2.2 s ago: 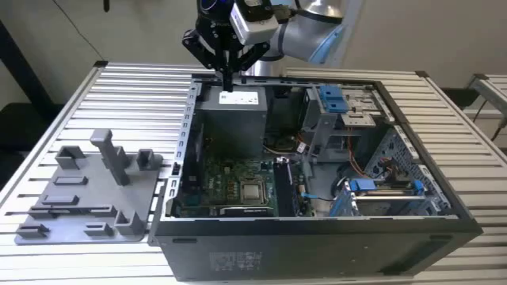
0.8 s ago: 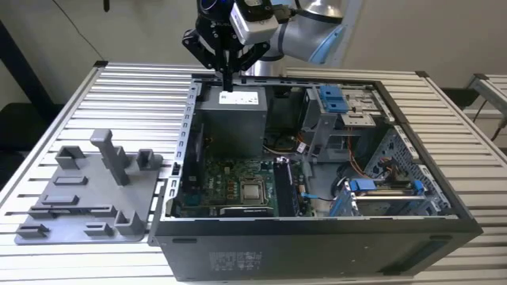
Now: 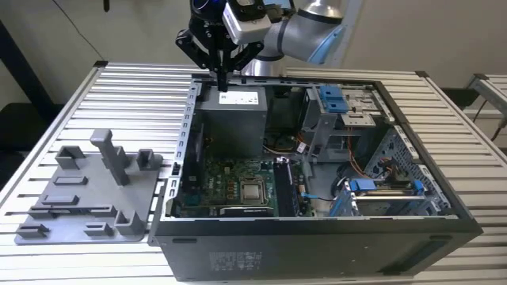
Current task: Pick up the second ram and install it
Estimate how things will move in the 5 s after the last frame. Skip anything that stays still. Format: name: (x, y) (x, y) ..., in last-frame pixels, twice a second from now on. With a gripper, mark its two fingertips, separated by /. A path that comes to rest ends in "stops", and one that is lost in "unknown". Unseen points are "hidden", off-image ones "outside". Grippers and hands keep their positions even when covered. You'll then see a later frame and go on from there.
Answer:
gripper: (224, 88)/(224, 88) (218, 88)/(217, 88) (212, 88)/(211, 88) (204, 88)/(204, 88) (196, 88)/(196, 88) (190, 88)/(190, 88) (184, 88)/(184, 88) (175, 88)/(175, 88) (168, 88)/(168, 88) (159, 88)/(159, 88) (148, 89)/(148, 89)

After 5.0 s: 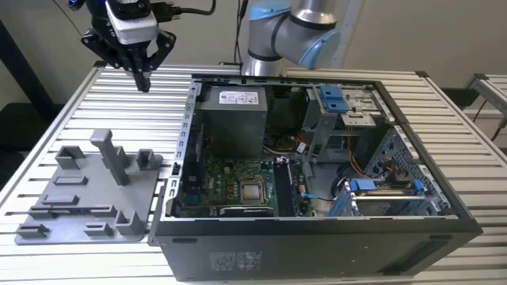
gripper: (148, 89)/(148, 89) (136, 89)/(135, 89) (123, 89)/(123, 89) (112, 89)/(112, 89) (103, 89)/(102, 89) (89, 89)/(88, 89) (75, 89)/(75, 89) (62, 89)/(62, 89) (53, 89)/(53, 89) (52, 91)/(52, 91) (50, 95)/(49, 95)

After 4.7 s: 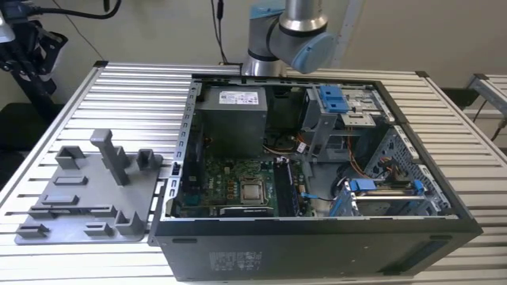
gripper: (51, 93)/(51, 93) (49, 96)/(49, 96) (47, 99)/(47, 99) (45, 102)/(44, 102) (42, 107)/(42, 107) (39, 111)/(39, 111) (35, 118)/(35, 118) (30, 126)/(29, 126) (25, 134)/(24, 134) (22, 138)/(22, 138) (22, 139)/(21, 139)

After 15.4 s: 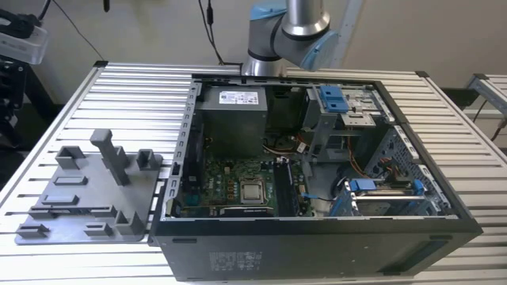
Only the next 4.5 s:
gripper: (17, 145)/(17, 145) (17, 146)/(17, 146) (22, 141)/(12, 150) (26, 137)/(7, 154) (26, 138)/(7, 155) (26, 138)/(8, 155) (27, 138)/(8, 155) (28, 140)/(10, 157) (30, 142)/(12, 159) (33, 145)/(15, 162)

